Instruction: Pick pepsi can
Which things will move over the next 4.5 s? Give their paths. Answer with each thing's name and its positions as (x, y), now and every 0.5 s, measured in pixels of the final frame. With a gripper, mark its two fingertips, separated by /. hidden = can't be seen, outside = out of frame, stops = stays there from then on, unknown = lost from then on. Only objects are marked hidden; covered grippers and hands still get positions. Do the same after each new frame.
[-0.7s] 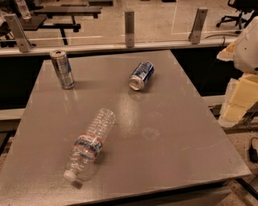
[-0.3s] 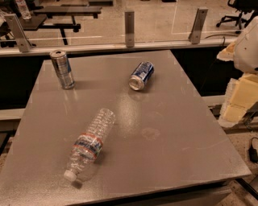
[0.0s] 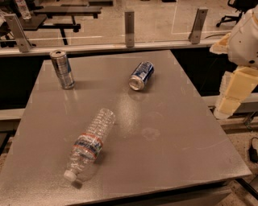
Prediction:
blue pepsi can: (141, 76) (141, 76) (141, 76) (141, 76) (141, 76) (141, 76) (141, 76) (141, 73) (141, 70) (141, 68)
robot gripper: (210, 50)/(219, 117) (186, 37)/(199, 100) (161, 34)/(180, 91) (139, 40)/(166, 88) (125, 51)/(160, 86) (124, 56)/(162, 86) (123, 61)/(163, 85) (126, 62)/(159, 81) (130, 63)/(154, 77) (132, 64)/(152, 75)

